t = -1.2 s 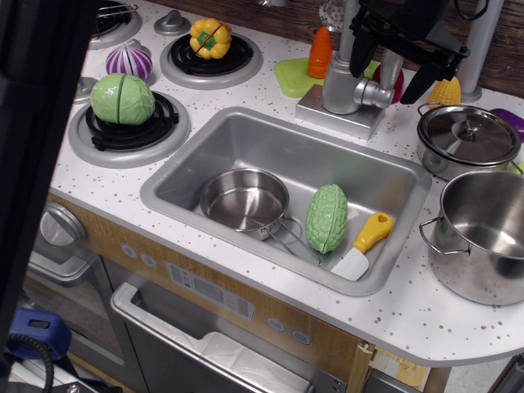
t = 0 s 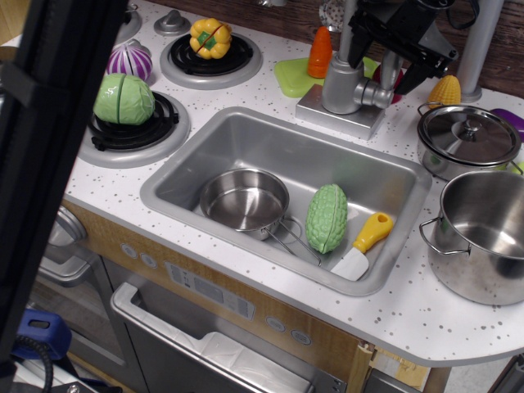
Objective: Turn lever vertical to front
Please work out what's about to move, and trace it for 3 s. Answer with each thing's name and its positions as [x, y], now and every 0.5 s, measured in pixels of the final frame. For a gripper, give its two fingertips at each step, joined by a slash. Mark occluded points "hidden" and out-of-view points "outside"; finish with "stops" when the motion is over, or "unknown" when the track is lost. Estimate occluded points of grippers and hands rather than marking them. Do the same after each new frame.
silver faucet lever: [388, 75] [388, 75] [388, 75] [382, 88] [378, 98] [376, 106] [376, 107]
black robot gripper: [352, 67]/[400, 94] [359, 51]/[408, 75] [380, 53]/[404, 64] [368, 85]/[393, 94] [360, 108]/[385, 115] [357, 120]/[381, 127] [356, 124]/[396, 135]

